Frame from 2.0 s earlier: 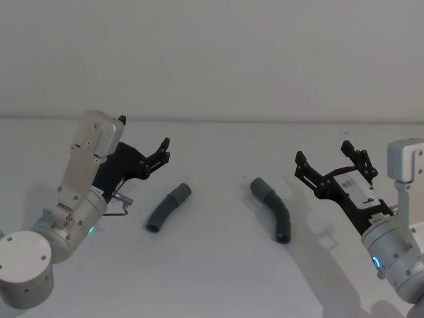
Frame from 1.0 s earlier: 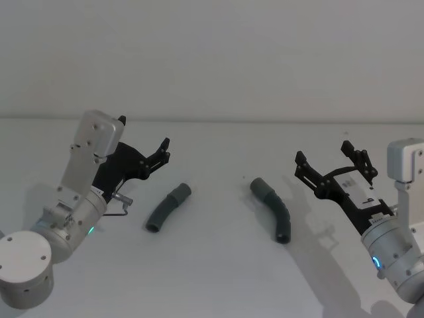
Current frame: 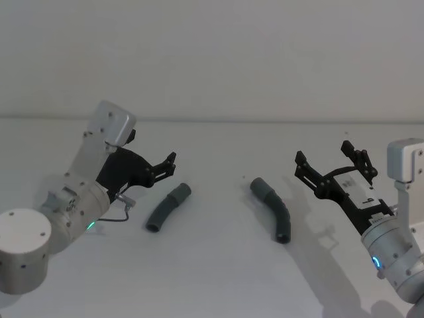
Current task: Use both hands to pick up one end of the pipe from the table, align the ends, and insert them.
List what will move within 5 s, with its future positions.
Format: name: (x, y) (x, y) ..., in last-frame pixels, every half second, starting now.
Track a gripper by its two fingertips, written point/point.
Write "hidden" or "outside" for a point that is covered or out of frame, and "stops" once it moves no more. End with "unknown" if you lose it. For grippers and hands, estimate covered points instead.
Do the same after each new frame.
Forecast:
robot's left gripper: (134, 130)/(173, 154) (140, 150)/(175, 174) (148, 159)/(180, 183) (154, 165)/(186, 189) (158, 172)/(190, 196) (161, 176)/(192, 199) (157, 181)/(189, 202) (162, 187)/(182, 199) (165, 190)/(177, 197) stops
robot's right gripper: (299, 155)/(343, 143) (299, 155)/(343, 143) (299, 155)/(343, 143) (299, 155)/(343, 143) (299, 155)/(343, 143) (299, 155)/(343, 143) (299, 155)/(343, 143) (299, 155)/(343, 143) (299, 155)/(343, 144) (285, 166)/(327, 149) (266, 193)/(302, 171)

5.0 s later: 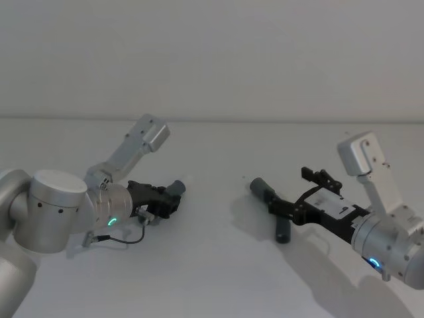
gray hose with white connector: (166, 201) (166, 201) (166, 201) (166, 201) (166, 201) (166, 201) (166, 201) (166, 201) (166, 201) (168, 187) (173, 161)
gray corrugated hose: (275, 207) (275, 207) (275, 207) (275, 207) (275, 207) (275, 207) (275, 207) (273, 207) (272, 207) (268, 195) (264, 173)
robot's left gripper: (165, 190)/(177, 197) (165, 190)/(177, 197) (165, 190)/(177, 197) (165, 190)/(177, 197) (165, 190)/(177, 197) (165, 190)/(177, 197) (165, 190)/(177, 198) (165, 190)/(177, 198) (165, 190)/(177, 198) (166, 181)/(178, 189) (174, 148)/(185, 157)
robot's right gripper: (266, 193)/(302, 171) (263, 200)/(297, 178) (264, 202)/(298, 183) (261, 207)/(295, 189) (258, 210)/(291, 192) (256, 214)/(289, 196) (257, 213)/(286, 198) (264, 210)/(278, 202) (266, 209)/(276, 204) (262, 200)/(272, 194) (257, 172)/(267, 164)

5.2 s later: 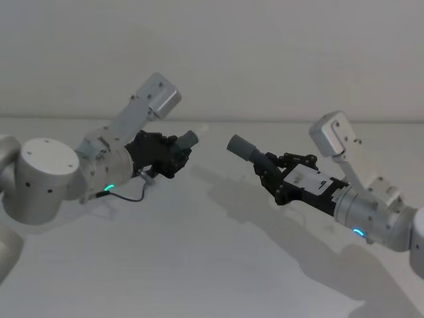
gray hose with white connector: (175, 150) (169, 145) (168, 148) (169, 155) (173, 162) (175, 165) (176, 165) (176, 165) (175, 167) (174, 171) (175, 173)
gray corrugated hose: (263, 164) (273, 167) (276, 170) (275, 172) (272, 172) (268, 170) (264, 170) (263, 171) (263, 172) (261, 172) (260, 175)
robot's left gripper: (177, 139)/(188, 149) (174, 133)/(183, 145) (171, 136)/(179, 150) (177, 145)/(183, 159) (182, 152)/(187, 167) (184, 155)/(189, 170) (185, 155)/(190, 170) (186, 156)/(190, 171) (184, 158)/(188, 173) (184, 162)/(188, 178) (187, 164)/(190, 180)
robot's right gripper: (257, 166)/(266, 158) (266, 170)/(274, 158) (271, 174)/(278, 162) (269, 177)/(275, 164) (265, 177)/(271, 164) (262, 175)/(268, 162) (258, 175)/(264, 162) (256, 176)/(261, 163) (255, 176)/(261, 163) (254, 175)/(259, 162) (247, 179)/(252, 164)

